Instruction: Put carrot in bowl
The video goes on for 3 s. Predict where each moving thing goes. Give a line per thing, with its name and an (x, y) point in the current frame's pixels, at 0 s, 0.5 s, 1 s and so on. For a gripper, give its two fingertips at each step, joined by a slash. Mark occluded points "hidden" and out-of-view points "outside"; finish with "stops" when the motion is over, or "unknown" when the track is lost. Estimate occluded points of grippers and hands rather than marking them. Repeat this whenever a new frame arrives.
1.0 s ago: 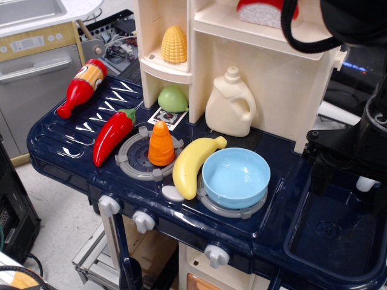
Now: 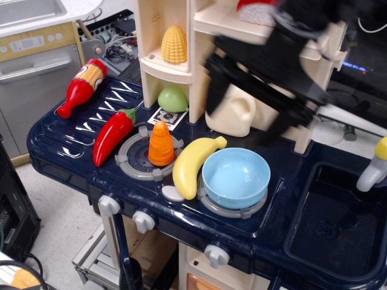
orange toy carrot: (161, 146) (161, 146) (161, 146) (161, 146) (160, 146) (181, 134) (202, 123)
black robot gripper: (210, 114)/(265, 145) (154, 101)/(199, 129) (129, 111)/(167, 134) (134, 121)/(170, 140) (147, 141)/(173, 154) (168, 131)/(195, 145) (189, 121)/(218, 135)

